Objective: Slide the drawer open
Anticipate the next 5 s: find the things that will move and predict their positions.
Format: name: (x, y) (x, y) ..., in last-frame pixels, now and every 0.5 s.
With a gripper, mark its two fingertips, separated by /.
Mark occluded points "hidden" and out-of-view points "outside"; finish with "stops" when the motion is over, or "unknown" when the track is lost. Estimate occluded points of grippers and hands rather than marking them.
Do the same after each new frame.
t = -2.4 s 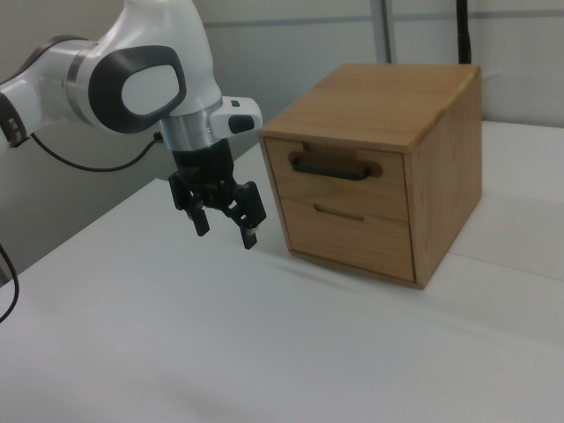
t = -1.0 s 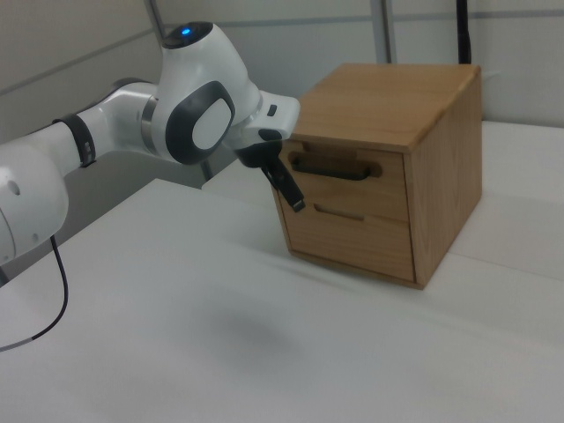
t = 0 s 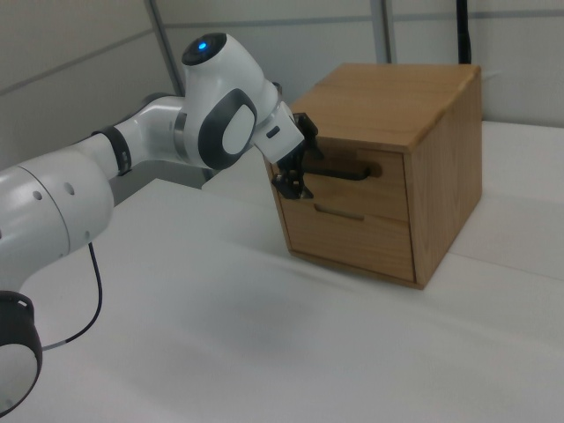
wooden drawer with black handle: (338, 177) (338, 177) (338, 177) (339, 176) (341, 174) (342, 174) (342, 174) (339, 177) (334, 184) (330, 189) (325, 194)
gripper: (313, 197)/(323, 160) (325, 190)/(333, 166) (332, 180)/(332, 178) (330, 202)/(336, 183) (325, 200)/(336, 166) (326, 175)/(335, 139) (331, 187)/(339, 157) (340, 182)/(343, 170) (333, 185)/(335, 178) (309, 206)/(311, 200) (279, 205)/(281, 198)

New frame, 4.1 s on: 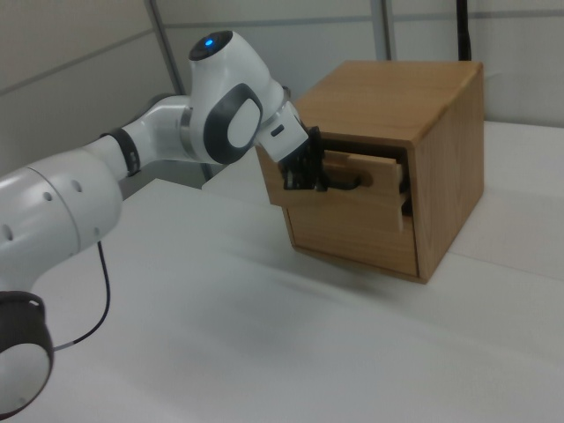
wooden drawer with black handle: (333, 185) (329, 190) (324, 195) stops
gripper: (329, 189)/(331, 182) (300, 208)/(303, 201) (279, 205)/(281, 199) (264, 222)/(266, 200) (253, 233)/(229, 212) (243, 232)/(203, 222) (235, 232)/(192, 225) stops

